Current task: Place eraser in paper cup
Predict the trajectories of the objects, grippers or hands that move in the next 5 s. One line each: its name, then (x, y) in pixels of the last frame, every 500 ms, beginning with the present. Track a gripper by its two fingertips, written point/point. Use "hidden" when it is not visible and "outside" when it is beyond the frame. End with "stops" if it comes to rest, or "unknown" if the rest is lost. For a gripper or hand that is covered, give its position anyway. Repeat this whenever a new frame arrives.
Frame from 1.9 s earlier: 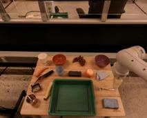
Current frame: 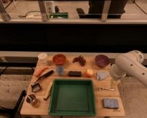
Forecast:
robot's right gripper: (112, 86)/(106, 70) (109, 84)/(103, 68) (101, 77)/(95, 62) (94, 75)/(88, 61) (86, 74)/(80, 61) (87, 74)/(80, 61) (85, 73)/(79, 61) (85, 73)/(78, 61) (84, 74)/(77, 62) (84, 75)/(77, 63) (82, 74)/(76, 63)

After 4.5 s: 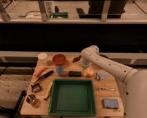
black eraser: (75, 74) (75, 74) (75, 74) (75, 74) (75, 74) (75, 74) (75, 74) (75, 74) (75, 73) (75, 72) (75, 71)
robot's right gripper: (84, 75)/(77, 63) (82, 74)/(76, 63) (79, 74)/(72, 63) (77, 76)/(71, 64) (76, 78)/(70, 67) (78, 78)/(72, 68) (78, 78)/(73, 69) (78, 77)/(74, 71) (77, 76)/(75, 72) (78, 74)/(77, 73) (78, 73)/(78, 72)

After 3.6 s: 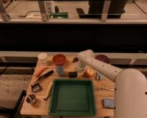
black eraser: (75, 74) (75, 73) (75, 72) (75, 71) (75, 69) (74, 68) (74, 67) (74, 65) (74, 64) (74, 63) (74, 62)
robot's right gripper: (78, 77)/(74, 71) (77, 76)/(75, 72) (78, 74)/(77, 73) (78, 72)/(78, 72) (78, 72)/(78, 71) (76, 67)/(76, 66) (78, 67)/(77, 66) (78, 64)/(77, 64) (77, 63)/(77, 62) (77, 62)/(76, 61) (75, 60)/(75, 59)

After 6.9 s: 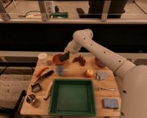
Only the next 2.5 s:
black eraser: (65, 56) (62, 56) (61, 55) (56, 54) (52, 53) (48, 53)
robot's right gripper: (66, 55)/(66, 54) (64, 54)/(63, 54) (62, 53)/(62, 53) (57, 52)/(56, 51) (52, 52)/(52, 51) (48, 51)/(48, 50)

